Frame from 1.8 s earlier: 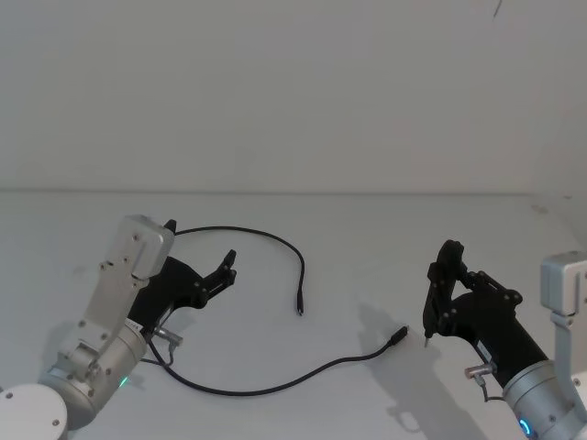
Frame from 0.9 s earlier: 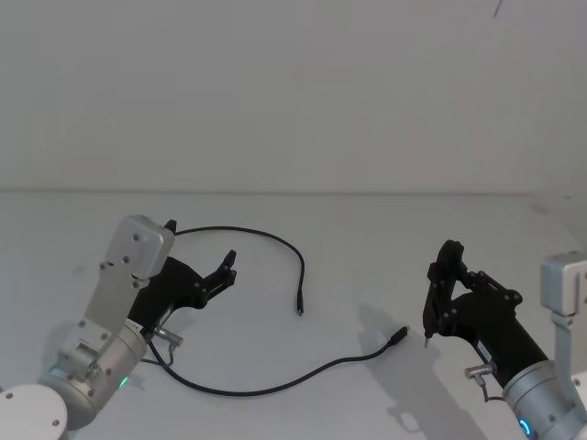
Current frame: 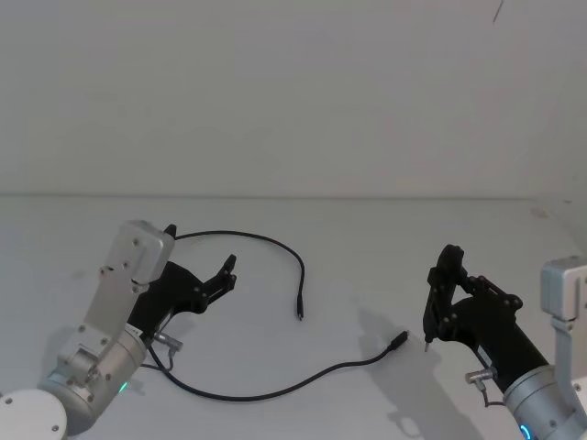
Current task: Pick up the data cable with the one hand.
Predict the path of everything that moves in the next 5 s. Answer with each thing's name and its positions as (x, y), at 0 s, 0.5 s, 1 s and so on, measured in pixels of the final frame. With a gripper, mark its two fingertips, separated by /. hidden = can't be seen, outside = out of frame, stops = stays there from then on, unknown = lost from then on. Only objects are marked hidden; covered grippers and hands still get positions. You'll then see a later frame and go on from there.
robot's left gripper: (176, 224)/(234, 256) (176, 224)/(234, 256) (186, 228)/(242, 262) (214, 243)/(263, 284) (246, 270)/(287, 317) (284, 304)/(316, 357) (304, 319)/(334, 372) (319, 324)/(349, 377) (328, 326)/(356, 380) (332, 331)/(361, 383) (335, 338)/(364, 388)

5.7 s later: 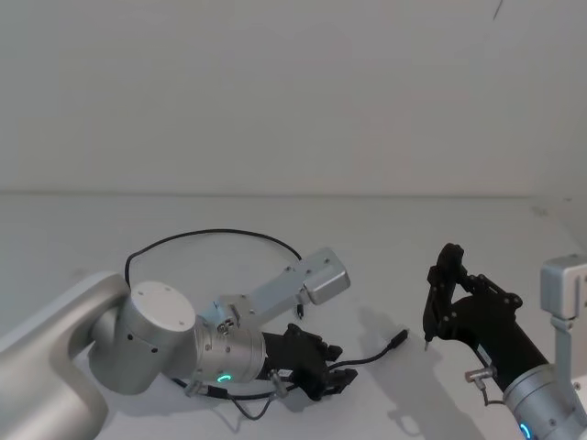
black data cable: (254, 314) (252, 313) (249, 312) (239, 308) (232, 306) (230, 305) stops
black test pen with metal tip: (440, 291) (449, 277) (458, 262) (471, 236) (469, 229) (455, 236) (445, 243) (439, 246) (434, 250) (430, 252) (428, 248)
robot's left gripper: (344, 353)/(357, 375) (346, 362)/(349, 366) (344, 359)/(346, 363) (322, 349)/(324, 353) (311, 343)/(313, 347) (308, 341)/(309, 346) stops
robot's right gripper: (435, 268)/(453, 263) (435, 268)/(453, 263) (450, 242)/(468, 238) (476, 202)/(493, 200) (474, 196)/(490, 197) (462, 205)/(477, 207) (449, 213)/(463, 216) (440, 219)/(454, 222) (438, 221)/(451, 224) (434, 224)/(447, 226) (433, 224)/(446, 226)

